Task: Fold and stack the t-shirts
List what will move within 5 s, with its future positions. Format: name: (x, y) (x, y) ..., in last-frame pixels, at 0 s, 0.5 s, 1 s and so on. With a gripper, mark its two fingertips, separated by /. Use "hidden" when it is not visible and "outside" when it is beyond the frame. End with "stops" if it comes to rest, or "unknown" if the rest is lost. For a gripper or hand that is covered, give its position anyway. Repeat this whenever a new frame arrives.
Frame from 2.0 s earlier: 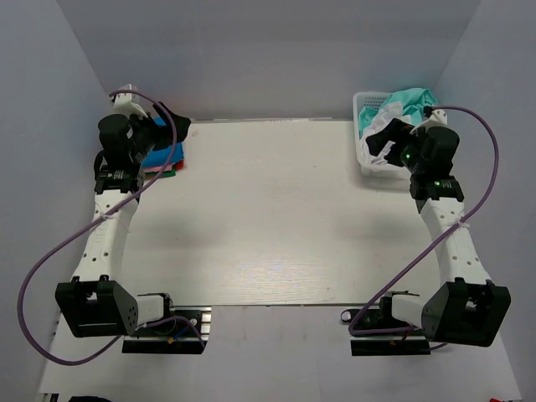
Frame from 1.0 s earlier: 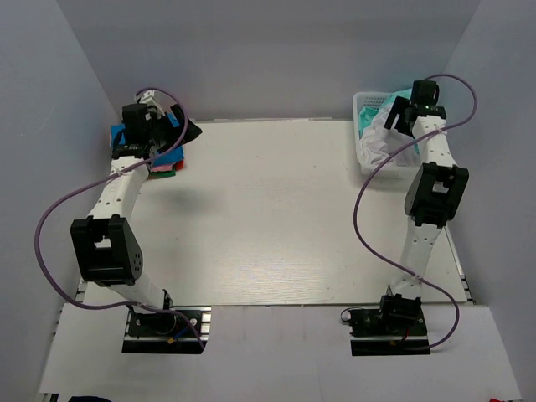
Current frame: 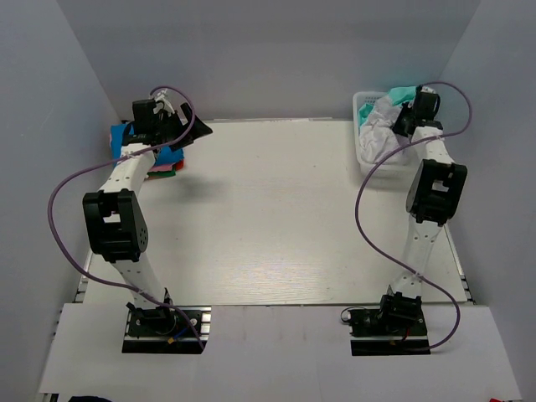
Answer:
teal t-shirt: (398, 106) (416, 105) (419, 91) (424, 94) (419, 116) (415, 126) (412, 133) (413, 122) (424, 68) (327, 88) (279, 170)
white t-shirt: (385, 133) (400, 98) (395, 79) (400, 87) (395, 113) (392, 132) (390, 146) stops
robot's left gripper: (194, 140)/(211, 131) (193, 131)/(210, 123) (189, 120)/(207, 113) (189, 121)/(208, 115) (193, 133)/(211, 125) (197, 139)/(214, 131) (201, 143)/(218, 135) (202, 141)/(218, 133) (203, 132)/(219, 126) (191, 122)/(210, 116) (180, 171)/(202, 160)
robot's right gripper: (395, 127)/(396, 127) (429, 45)/(432, 45) (434, 4)/(437, 4) (456, 7)/(459, 7) (390, 120)/(415, 125) (411, 120)/(436, 130) (402, 120)/(422, 129) (425, 102)/(426, 102) outside (332, 15)/(333, 15) (324, 137)/(346, 142)

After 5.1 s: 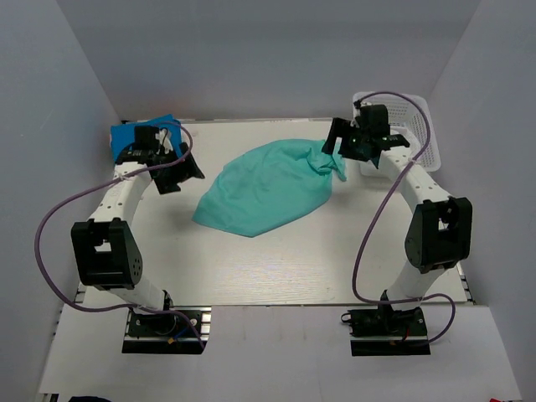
teal t-shirt: (270, 185) (270, 185) (270, 185) (282, 160) (277, 158) (264, 167) (259, 214) (259, 223) (262, 225) (268, 225) (271, 224)
robot's left gripper: (182, 188)/(203, 176) (189, 222)/(210, 210) (196, 223)/(207, 218) (211, 177)/(211, 177) (192, 23)/(192, 23) (186, 162)/(186, 162) (159, 200)/(183, 182) (188, 231)/(211, 216) (197, 227)/(219, 214) (207, 174)/(230, 166) (167, 184)/(188, 170)
robot's right gripper: (323, 149)/(345, 154) (318, 197)/(342, 199) (314, 198)/(332, 199) (317, 165)/(317, 165) (339, 56)/(339, 56) (321, 186)/(321, 186) (309, 205)/(332, 203) (289, 167)/(311, 167) (314, 210)/(338, 211) (315, 205)/(341, 204) (305, 138)/(328, 140)

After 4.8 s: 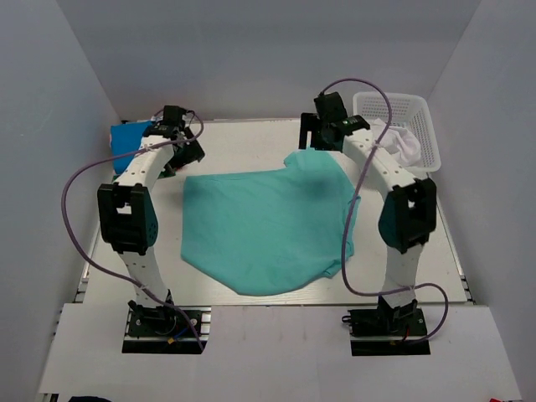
teal t-shirt: (271, 224) (271, 224) (271, 223) (266, 160) (261, 100) (280, 117) (277, 175) (273, 205) (272, 221) (272, 231) (272, 233)
robot's left gripper: (174, 174)/(197, 161) (173, 191)/(193, 178) (190, 182)/(190, 182) (192, 149)/(192, 149) (149, 72)/(149, 72) (111, 66)/(111, 66) (151, 78)/(151, 78) (187, 158)/(187, 158) (188, 160)/(188, 160) (182, 201)/(186, 199) (165, 206)/(188, 189)
robot's right gripper: (304, 146)/(329, 147) (310, 146)/(333, 146) (316, 150)/(316, 150) (327, 117)/(327, 117) (380, 44)/(380, 44) (435, 42)/(435, 42) (387, 47)/(387, 47) (332, 128)/(332, 128) (332, 144)/(332, 144) (339, 195)/(340, 195) (322, 209)/(346, 207)

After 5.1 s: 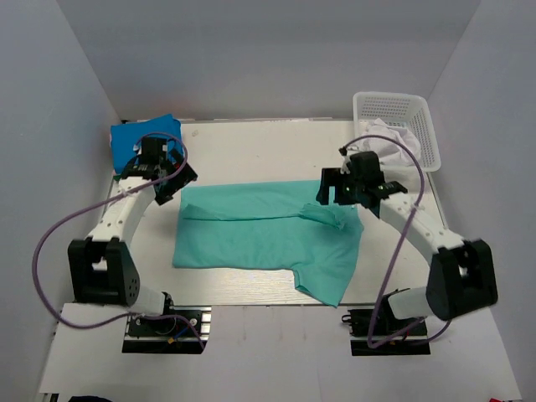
teal t-shirt: (272, 233) (272, 233) (272, 233) (272, 226) (273, 214) (271, 200) (271, 199) (270, 199) (270, 199) (269, 198) (266, 189)
robot's left gripper: (173, 196)/(194, 179) (190, 205)/(210, 190) (174, 238)/(197, 224) (187, 198)/(208, 183) (192, 192)/(213, 179) (186, 175)/(208, 162) (165, 234)/(186, 220) (179, 236)/(179, 235) (180, 236)/(180, 236) (182, 227)/(182, 227) (182, 197)/(182, 197)
robot's right gripper: (318, 198)/(341, 197) (304, 229)/(323, 226) (313, 221)/(336, 219) (316, 200)/(340, 203) (314, 179)/(337, 181) (308, 156)/(332, 154) (318, 204)/(343, 200) (319, 236)/(344, 231) (314, 260)/(332, 253) (324, 251)/(324, 251) (320, 185)/(320, 185)

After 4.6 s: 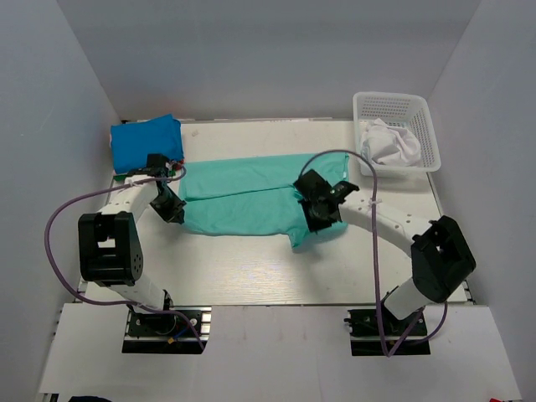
teal t-shirt: (267, 195) (266, 187) (265, 182) (264, 183) (261, 188) (262, 203) (269, 214) (273, 220) (272, 209) (271, 192) (271, 192)
robot's left gripper: (181, 222)/(181, 222) (182, 192)/(182, 192) (174, 184)/(192, 168) (178, 171)/(199, 157) (187, 209)/(209, 199) (216, 261)/(239, 247) (249, 264)/(275, 252) (228, 228)/(255, 217) (223, 205)/(248, 195) (215, 226)/(241, 218) (223, 256)/(249, 249)
robot's right gripper: (316, 229)/(316, 229) (322, 177)/(322, 177) (308, 157)/(328, 155) (308, 172)/(332, 172) (300, 183)/(323, 187) (279, 156)/(298, 162) (275, 156)/(295, 158) (280, 187)/(302, 183) (271, 194)/(293, 192) (267, 175)/(289, 174) (283, 216)/(305, 217)

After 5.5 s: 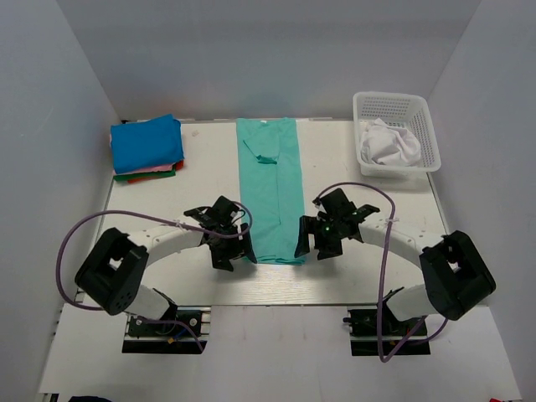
teal t-shirt: (271, 192) (271, 191) (270, 190) (271, 177) (271, 165) (270, 161) stops
robot's left gripper: (234, 269)/(256, 261) (245, 259)/(251, 257) (251, 259)/(251, 259) (265, 217)/(265, 217) (257, 167)/(257, 167) (248, 159)/(248, 159) (241, 162)/(247, 158) (222, 176)/(243, 165) (231, 208)/(247, 201) (239, 204)/(244, 201) (238, 211)/(238, 211)
robot's right gripper: (295, 255)/(316, 257) (295, 259)/(307, 261) (299, 254)/(299, 254) (293, 206)/(293, 206) (289, 163)/(289, 163) (294, 159)/(294, 159) (284, 155)/(290, 156) (284, 160)/(304, 164) (285, 195)/(305, 200) (287, 195)/(297, 198) (299, 206)/(299, 206)

